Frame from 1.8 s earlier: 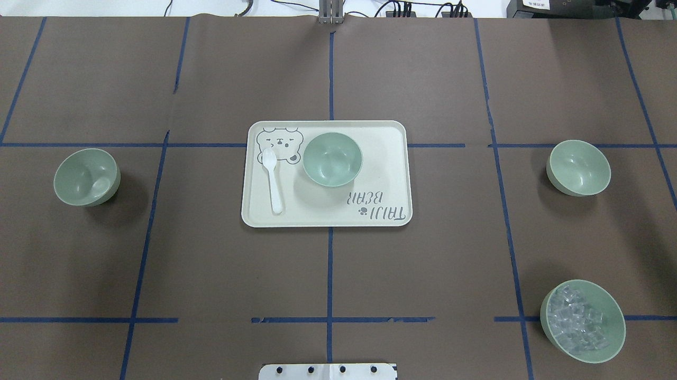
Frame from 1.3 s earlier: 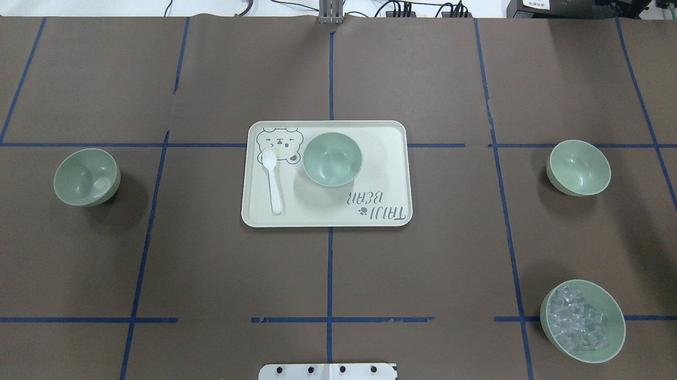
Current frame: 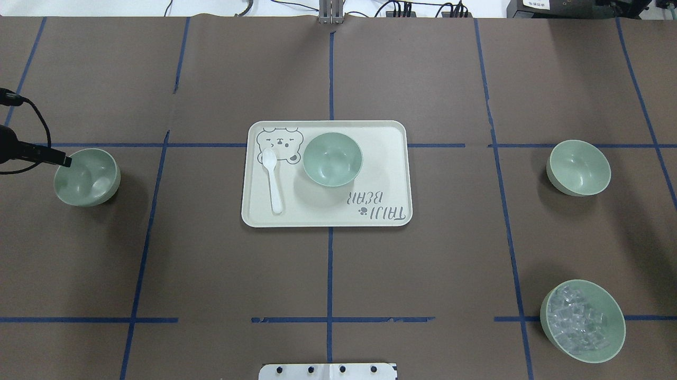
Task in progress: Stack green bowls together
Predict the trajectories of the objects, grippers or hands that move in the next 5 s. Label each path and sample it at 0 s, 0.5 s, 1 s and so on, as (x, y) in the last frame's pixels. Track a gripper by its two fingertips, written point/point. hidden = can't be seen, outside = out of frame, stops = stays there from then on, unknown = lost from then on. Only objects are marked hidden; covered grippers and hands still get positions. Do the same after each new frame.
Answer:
green bowl: (87, 177) (88, 176) (112, 152) (180, 110) (295, 125) (337, 151) (335, 156) stops
robot's left gripper: (37, 157)/(70, 162) (55, 167)/(69, 169) (76, 157)/(78, 157) (153, 99)/(154, 98) (271, 125)/(273, 124) (307, 156)/(309, 155) (304, 160)/(306, 160) (298, 161)/(307, 159) (216, 119)/(255, 119) outside/(19, 78) outside
robot's right gripper: outside outside outside outside outside outside outside outside (676, 131)/outside (657, 133)/outside (629, 144)/(664, 139)

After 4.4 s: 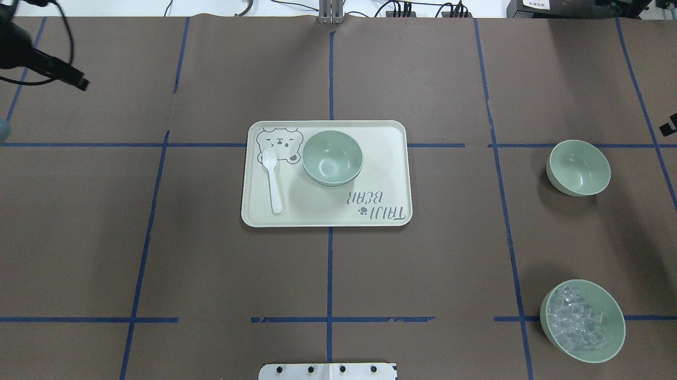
green bowl: (579, 168) (579, 168) (579, 168) (575, 169) (540, 145) (482, 125) (356, 132) (326, 152) (332, 157) stops
robot's left gripper: (43, 69)/(82, 84) outside outside outside outside outside stops
robot's right gripper: (664, 132)/outside (638, 141)/(674, 135) (589, 159)/(621, 154) (586, 168)/(601, 166) (573, 154)/(574, 154) (510, 119)/(512, 119) (387, 135)/(389, 135) (354, 154)/(356, 154) (362, 158)/(364, 158) (356, 146)/(385, 147) (461, 102)/(501, 97)

